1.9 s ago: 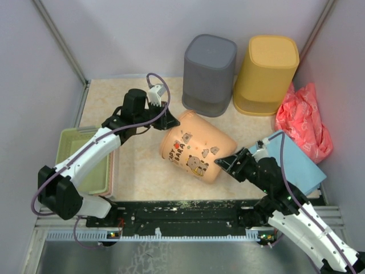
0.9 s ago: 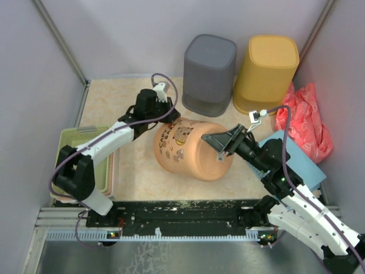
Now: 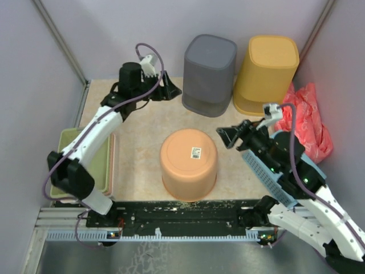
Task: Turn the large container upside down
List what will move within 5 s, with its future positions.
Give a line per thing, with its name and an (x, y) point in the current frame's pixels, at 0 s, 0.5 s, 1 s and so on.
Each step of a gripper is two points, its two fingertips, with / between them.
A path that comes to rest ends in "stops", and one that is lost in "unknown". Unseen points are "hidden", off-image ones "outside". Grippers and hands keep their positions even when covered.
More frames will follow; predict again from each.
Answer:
orange plastic bucket: (189, 166) (189, 166) (153, 136) (140, 123) (126, 102) (122, 90) stops
green perforated basket: (85, 162) (85, 162) (85, 162) (85, 162) (85, 162) (85, 162) (85, 162) (85, 162) (85, 149) (99, 117) (180, 130)
pink perforated basket: (87, 164) (87, 164) (87, 164) (87, 164) (87, 164) (87, 164) (87, 164) (87, 164) (94, 162) stops
white perforated basket: (88, 167) (88, 167) (88, 167) (88, 167) (88, 167) (88, 167) (88, 167) (88, 167) (95, 165) stops
robot's left gripper: (170, 92)/(182, 92) (138, 120)/(154, 124) (115, 128)/(134, 124) (148, 137)/(162, 141) (145, 122)/(161, 119) (119, 102)/(135, 95) (97, 135)/(118, 129) (109, 152)/(115, 150) (103, 131)/(103, 131) (114, 100)/(114, 100) (187, 124)/(187, 124)
robot's right gripper: (217, 128)/(230, 126) (215, 182)/(227, 184) (174, 137)/(185, 142) (201, 136)/(213, 142) (230, 142)/(246, 149) (234, 145)/(250, 151) (228, 145)/(245, 150) (228, 145)/(244, 150) (229, 146)/(245, 151) (229, 146)/(245, 150) (261, 128)/(282, 135)

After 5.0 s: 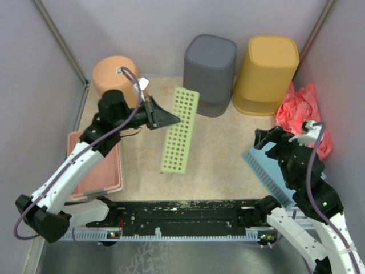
green perforated basket: (180, 130) (209, 144) (215, 153) (214, 164) (210, 165) (205, 166) (206, 166) (212, 167) (227, 168) (235, 160) (237, 153)
blue perforated basket: (285, 168) (285, 168) (285, 168) (285, 168) (285, 168) (285, 168) (285, 168) (285, 168) (286, 168) (291, 165) (293, 162)
robot's left gripper: (180, 119)/(180, 119) (207, 133)/(207, 133) (211, 139)/(211, 139) (204, 149)/(205, 143) (188, 145)/(201, 142) (169, 129)/(186, 129) (109, 142)/(129, 134) (109, 155)/(128, 147) (116, 153)/(135, 146) stops
robot's right gripper: (257, 129)/(278, 136) (265, 131)/(287, 139) (267, 132)/(288, 139) (267, 133)/(288, 140) (242, 139)/(263, 141) (217, 157)/(234, 155) (169, 168)/(186, 159) (170, 172)/(187, 163) (182, 169)/(200, 160) (185, 172)/(203, 163) (191, 151)/(208, 145)

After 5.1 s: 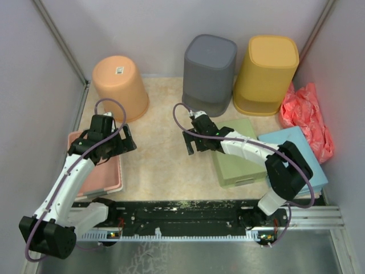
pink perforated basket: (95, 162) (95, 162) (95, 160) (93, 149) (96, 120) (167, 131) (179, 142) (176, 153) (170, 153) (167, 152) (167, 152)
white perforated basket: (96, 164) (96, 164) (98, 162) (103, 155) (109, 151) stops
robot's left gripper: (116, 152)/(135, 146) (112, 151)/(130, 145) (118, 156)/(125, 154) (109, 136)/(109, 136) (114, 108)/(114, 108) (167, 130)/(167, 130) (176, 139)/(176, 139) (168, 143)/(168, 141) (155, 144)/(157, 141) (147, 143)/(152, 140) (136, 147)/(141, 144)
robot's right gripper: (190, 149)/(208, 143) (184, 142)/(202, 137) (197, 154)/(215, 150) (199, 154)/(217, 150) (201, 154)/(220, 150) (225, 134)/(247, 134) (229, 134)/(251, 135) (228, 135)/(251, 135) (222, 137)/(243, 136) (184, 157)/(202, 153) (183, 156)/(201, 152)

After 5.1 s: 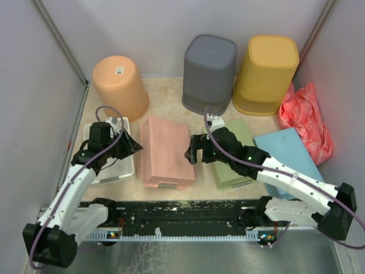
pink perforated basket: (167, 152) (163, 160) (163, 160) (163, 160) (165, 160) (181, 160) stops
white perforated basket: (109, 151) (109, 151) (109, 151) (109, 151) (109, 151) (109, 151) (109, 152) (114, 150) (139, 134) (138, 143) (126, 141)
robot's left gripper: (136, 150)/(142, 147) (135, 144)/(147, 141) (124, 151)/(138, 148) (133, 150)/(147, 148) (141, 155)/(156, 153) (155, 148)/(171, 146) (121, 149)/(134, 145) (136, 139)/(136, 139) (136, 130)/(136, 130) (131, 140)/(131, 140) (112, 139)/(115, 136)
robot's right gripper: (185, 154)/(204, 150) (199, 147)/(219, 145) (199, 148)/(219, 146) (197, 149)/(217, 146) (197, 149)/(217, 146) (200, 149)/(220, 146) (202, 151)/(222, 148) stops

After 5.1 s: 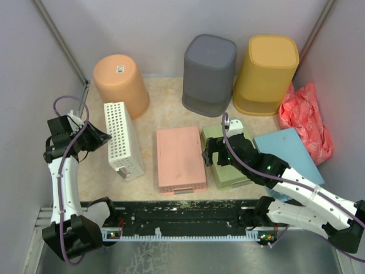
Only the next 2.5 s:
white perforated basket: (124, 141) (119, 144) (117, 157) stops
robot's left gripper: (107, 140)/(110, 137) (88, 151)/(100, 139) (88, 152)/(101, 139) (136, 139)/(156, 137) (166, 122)/(186, 129) (150, 109)/(171, 117)
robot's right gripper: (203, 153)/(223, 149) (202, 154)/(223, 150) (203, 154)/(223, 149) (230, 133)/(251, 137) (249, 123)/(273, 131) (279, 105)/(304, 118)

